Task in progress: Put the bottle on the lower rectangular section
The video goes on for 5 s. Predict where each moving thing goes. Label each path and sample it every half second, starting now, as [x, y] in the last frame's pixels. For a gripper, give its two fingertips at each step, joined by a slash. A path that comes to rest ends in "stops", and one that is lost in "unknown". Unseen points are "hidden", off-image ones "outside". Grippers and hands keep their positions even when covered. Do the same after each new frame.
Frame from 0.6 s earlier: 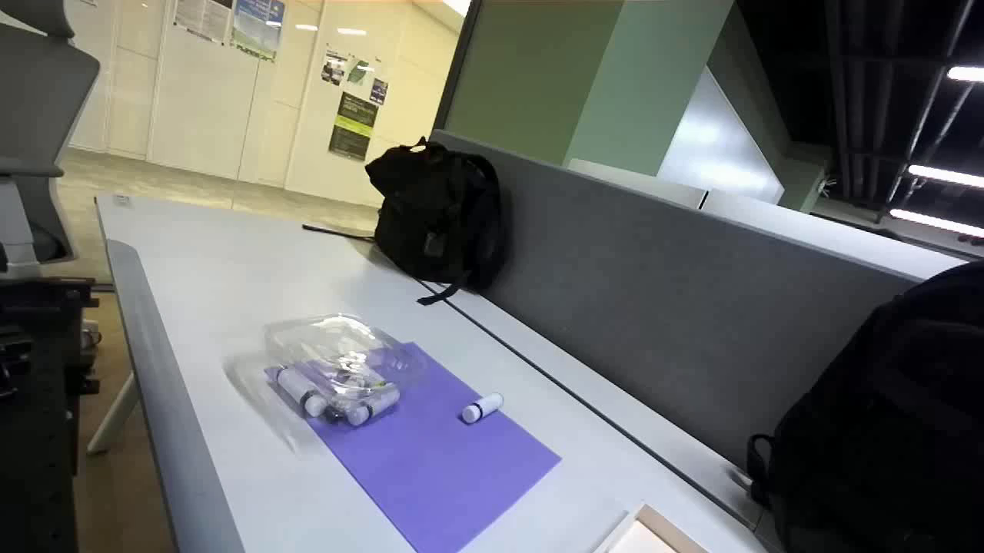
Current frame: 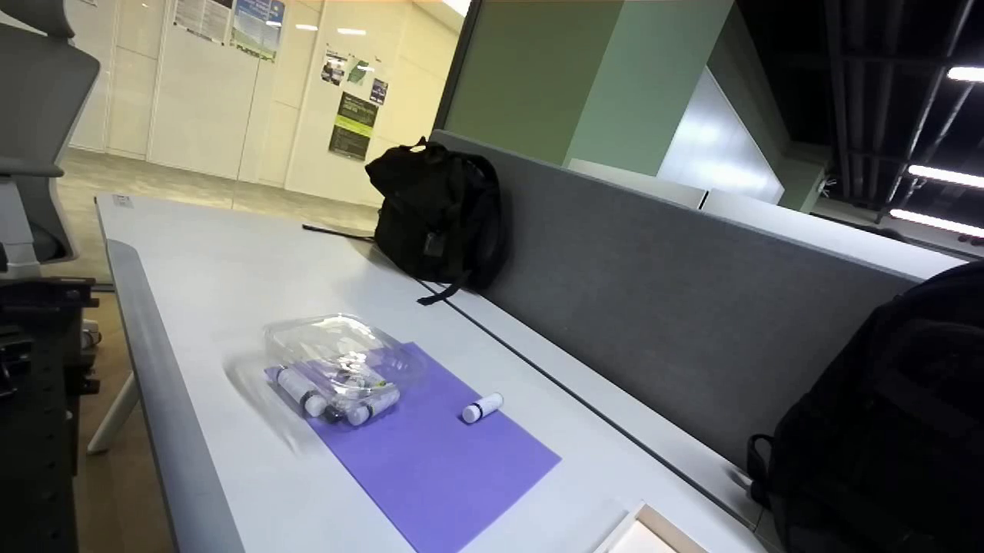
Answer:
gripper: outside [452, 89]/[384, 68] [534, 153]/[465, 133] [535, 154]/[466, 134] [560, 251]/[500, 228] [545, 353]/[494, 326] [496, 409]/[453, 378] [487, 408]/[467, 393] [493, 407]/[469, 389] [504, 419]/[458, 385] [502, 412]/[476, 394]

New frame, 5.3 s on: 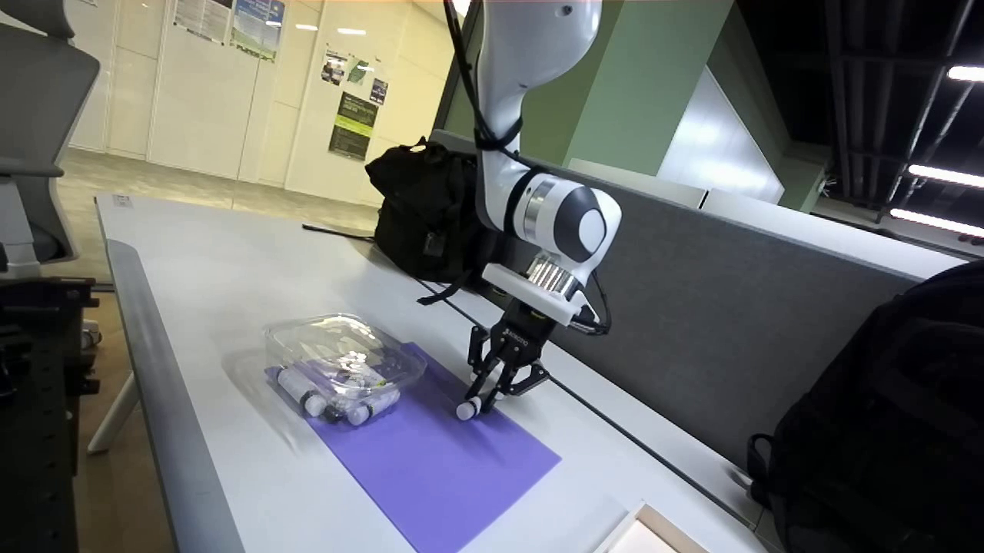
small white bottle with black band: [478, 404] [530, 386] [586, 377] [598, 378] [619, 404] [652, 441] [686, 477] [671, 486] [660, 498] [659, 512] [660, 524]
gripper: [481, 412]/[468, 402] [520, 398]/[508, 389] [601, 379]/[588, 371] [597, 380]/[585, 371] [646, 435]/[636, 421] [717, 503]/[714, 483] [696, 497]/[700, 481] [666, 497]/[671, 482] [658, 510]/[663, 495] [656, 530]/[662, 515] [661, 550]/[667, 534]

